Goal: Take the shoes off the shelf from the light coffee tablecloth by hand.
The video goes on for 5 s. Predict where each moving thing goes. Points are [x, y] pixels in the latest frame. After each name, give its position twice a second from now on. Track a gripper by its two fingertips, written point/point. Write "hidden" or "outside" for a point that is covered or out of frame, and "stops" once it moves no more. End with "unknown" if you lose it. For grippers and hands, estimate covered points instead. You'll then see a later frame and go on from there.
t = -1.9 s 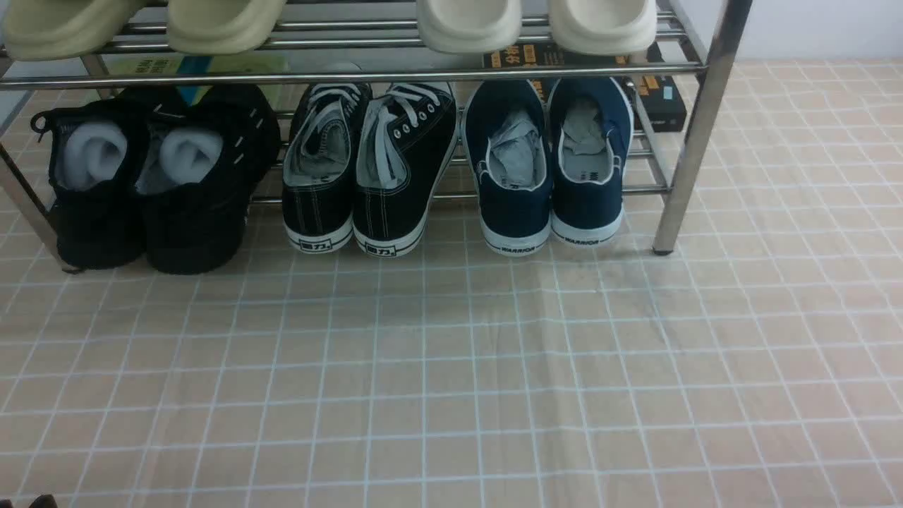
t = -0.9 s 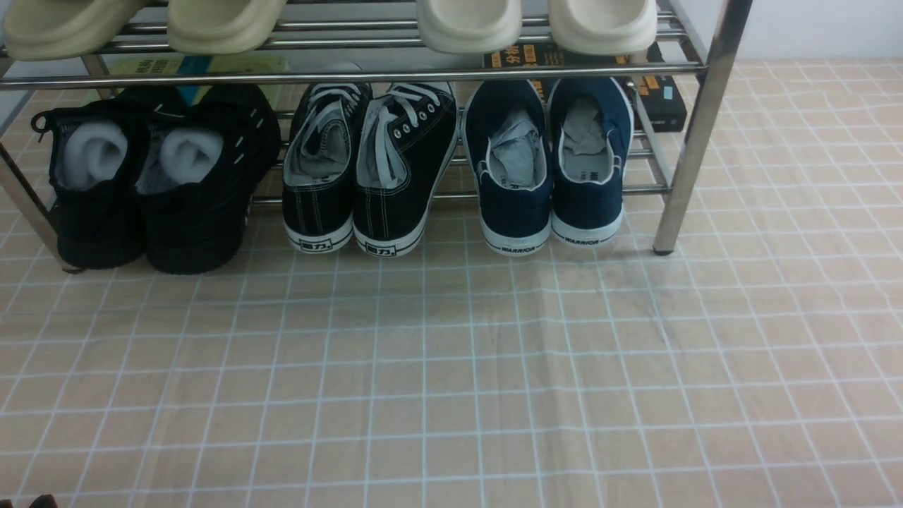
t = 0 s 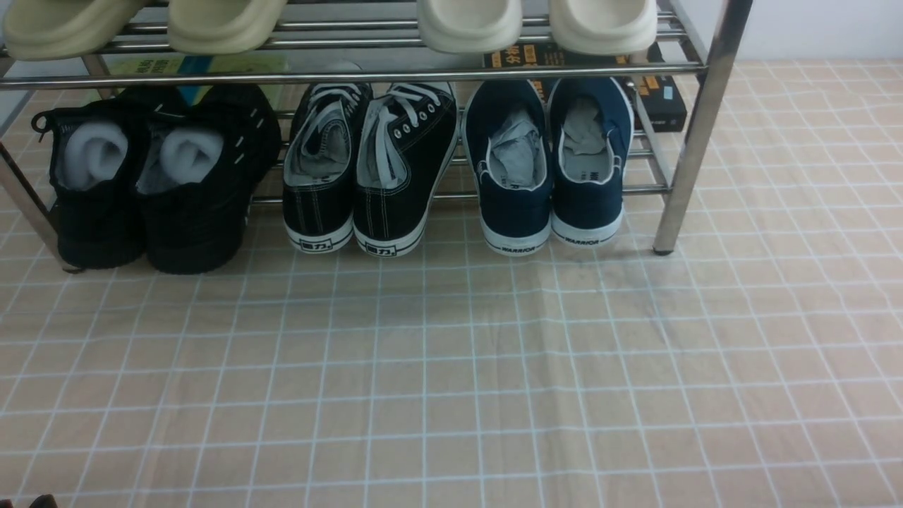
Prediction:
navy slip-on shoe: [508, 167] [508, 167] [508, 167] [508, 167] [508, 167] [509, 170] [513, 164] [514, 165] [563, 295] [557, 353] [523, 325]
robot's right gripper: outside outside [775, 395]/[776, 395] [568, 231]/[570, 231] [498, 169]/[506, 167] [477, 209]/[510, 200] [499, 207]/[502, 205] [482, 175]/[486, 174] [524, 333]/[528, 330] [529, 401]/[533, 398] [492, 371]/[497, 369]

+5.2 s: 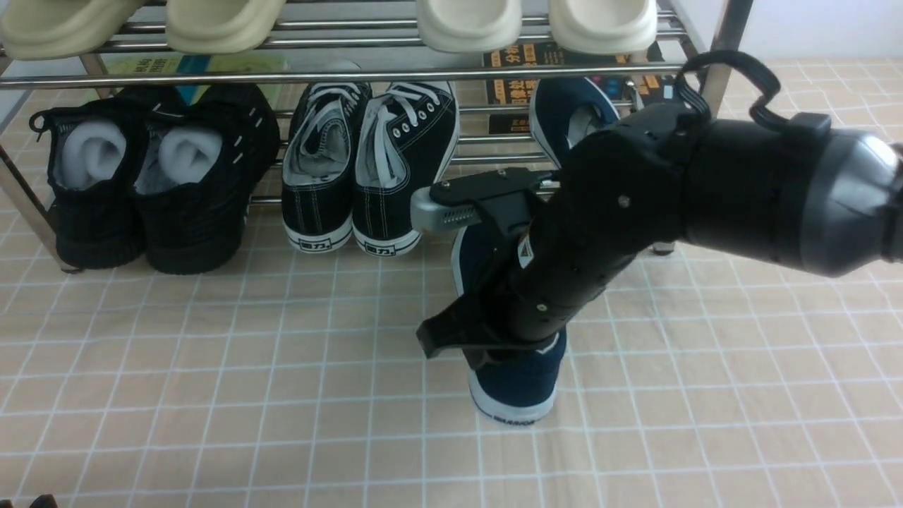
navy slip-on shoe: [509, 313] [499, 332] [492, 343] stops
navy slip-on shoe: [591, 165] [591, 165] [591, 165] [591, 165] [599, 168] [618, 174] [684, 205] [668, 242] [629, 279] [598, 301] [587, 308]
robot's right gripper: [475, 355]/[480, 353] [432, 385]/[473, 373] [536, 256]/[536, 256] [544, 158]/[575, 149] [544, 201]/[583, 186] [584, 201]/[587, 199] [673, 203]/[677, 202] [662, 357]/[665, 355] [599, 342]/[603, 341] [575, 322]/[579, 322] [550, 339]/[567, 336]

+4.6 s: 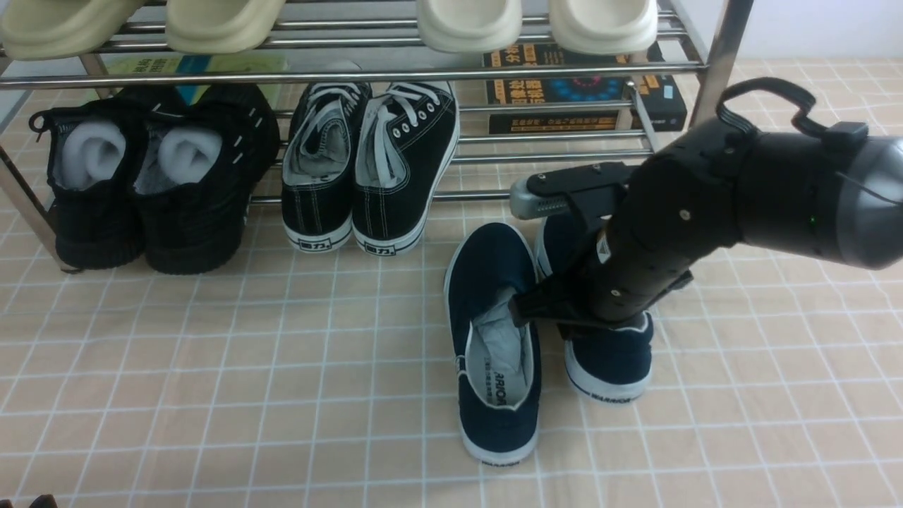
navy slip-on shoe: [593, 301] [585, 310] [580, 317] stops
robot's right gripper: [567, 327]/[572, 326] [547, 342]/[570, 338] [577, 336]/[612, 325] [815, 236]/[815, 236] outside outside outside outside outside outside outside

